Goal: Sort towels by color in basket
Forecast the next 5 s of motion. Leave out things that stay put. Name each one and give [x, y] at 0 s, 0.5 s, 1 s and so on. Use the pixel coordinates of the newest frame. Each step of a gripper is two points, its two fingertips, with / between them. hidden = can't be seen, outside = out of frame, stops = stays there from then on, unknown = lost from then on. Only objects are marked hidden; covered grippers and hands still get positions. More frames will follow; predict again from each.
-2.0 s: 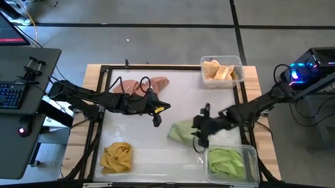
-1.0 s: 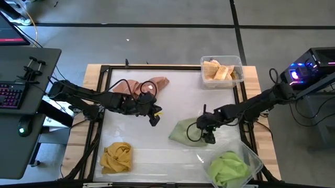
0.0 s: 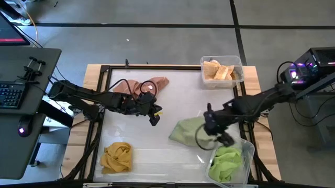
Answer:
clear plastic bin: [230, 161] [230, 161] [223, 164] [220, 167] [229, 167] [229, 167] [231, 167] stops
lime green towel: [225, 163] [225, 163] [217, 164] [212, 164] [222, 163] [222, 163] [224, 164] stops
robot's left gripper: [161, 108]/[162, 108] [161, 108]/[162, 108] [161, 108]/[162, 108] [162, 108]/[162, 108] [162, 108]/[163, 108] [163, 108]/[163, 108] [163, 108]/[163, 108] [163, 108]/[163, 108] [163, 107]/[163, 108] [160, 113]/[161, 113] [149, 116]/[150, 116]
robot's right gripper: [214, 142]/[208, 133] [220, 150]/[214, 144] [218, 147]/[217, 145] [225, 149]/[225, 149] [241, 153]/[241, 151] [237, 151]/[236, 144] [234, 150]/[234, 148] [239, 153]/[239, 152] [238, 153]/[238, 148] [209, 131]/[211, 126] [202, 133]/[209, 128]

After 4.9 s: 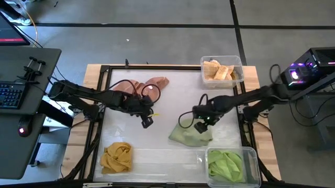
pale green towel: [192, 131] [191, 132] [186, 127] [201, 124] [223, 159] [230, 164] [229, 165] [230, 166] stops
robot's left gripper: [152, 113]/[152, 113] [136, 116]/[136, 117] [136, 108]/[136, 109] [142, 107]/[142, 108] [142, 108]/[142, 109] [146, 108]/[146, 108] [147, 110]/[147, 110] [147, 110]/[147, 110] stops
robot's right gripper: [202, 130]/[209, 125] [200, 136]/[204, 133] [195, 126]/[195, 126] [203, 117]/[203, 117] [235, 149]/[235, 149] [235, 155]/[235, 155] [237, 166]/[237, 165] [246, 173]/[250, 170] [236, 153]/[241, 151] [231, 161]/[233, 161] [233, 165]/[233, 164]

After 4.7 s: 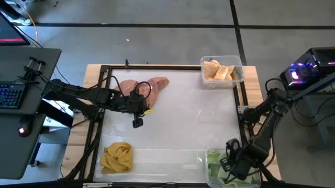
robot's left gripper: [150, 110]/[150, 110] [150, 110]/[150, 110] [150, 109]/[150, 110] [150, 109]/[150, 110] [150, 109]/[150, 110] [150, 109]/[150, 110] [150, 109]/[150, 110] [150, 109]/[150, 110] [150, 109]/[150, 110] [147, 124]/[147, 125] [116, 149]/[116, 150]
robot's right gripper: [235, 162]/[235, 162] [234, 170]/[235, 169] [226, 177]/[226, 176] [232, 170]/[233, 170] [227, 184]/[228, 184] [225, 169]/[226, 169] [234, 174]/[235, 173] [232, 157]/[232, 157] [232, 157]/[232, 157] [202, 132]/[203, 131] [172, 134]/[174, 130]

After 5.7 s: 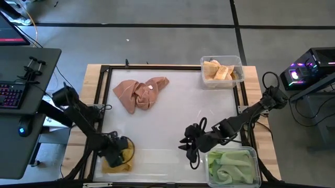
mustard yellow towel: [118, 158] [139, 143] [156, 117] [159, 103] [166, 99] [193, 80] [224, 51] [220, 58] [219, 68] [221, 71] [221, 70]
robot's left gripper: [120, 146]/[122, 154] [139, 139]/[139, 140] [151, 113]/[152, 113] [154, 96]/[154, 96] [155, 90]/[155, 93] [142, 89]/[144, 95] [147, 90]/[148, 96] [152, 82]/[155, 88] [148, 62]/[152, 66] [148, 55]/[152, 59] [152, 59]/[155, 62]
robot's right gripper: [179, 147]/[180, 142] [176, 135]/[178, 131] [170, 120]/[174, 115] [155, 102]/[158, 94] [154, 95]/[154, 94] [195, 71]/[195, 71] [233, 38]/[233, 38] [216, 44]/[216, 43] [225, 64]/[226, 64] [223, 71]/[224, 70] [227, 61]/[232, 59]

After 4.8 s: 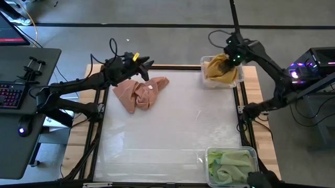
robot's left gripper: [149, 57]/[153, 60] [151, 61]/[154, 65] [152, 63]/[154, 67] [151, 61]/[154, 65] [151, 62]/[153, 66] [151, 61]/[153, 65] [150, 61]/[153, 65] [151, 61]/[153, 65] [147, 69]/[149, 74] [140, 91]/[143, 96] [142, 97]/[145, 101]
robot's right gripper: [226, 66]/[231, 63] [223, 62]/[226, 62] [220, 72]/[220, 72] [224, 70]/[224, 70] [224, 81]/[224, 81] [221, 77]/[221, 77] [221, 68]/[221, 68] [214, 71]/[214, 71] [215, 55]/[215, 55] [187, 33]/[188, 32] [183, 53]/[184, 52]

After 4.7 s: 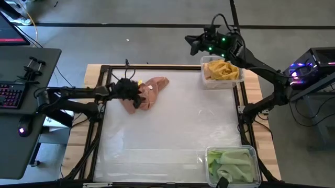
dusty pink towel: [141, 94] [148, 93] [169, 89] [169, 102] [170, 104] [172, 105] [166, 87] [167, 74] [191, 62] [228, 60] [229, 70]
robot's left gripper: [142, 93]/[145, 99] [147, 100]/[147, 101] [167, 74]/[167, 74] [158, 87]/[158, 87] [160, 85]/[160, 85] [160, 79]/[161, 82] [150, 62]/[152, 67] [163, 68]/[163, 74] [166, 71]/[165, 76] stops
robot's right gripper: [185, 37]/[187, 36] [181, 63]/[183, 62] [185, 64]/[188, 61] [179, 72]/[182, 69] [162, 86]/[164, 80] [161, 91]/[162, 89] [162, 70]/[163, 69] [163, 51]/[164, 51] [203, 48]/[204, 47] [243, 33]/[244, 33] [224, 52]/[225, 52]

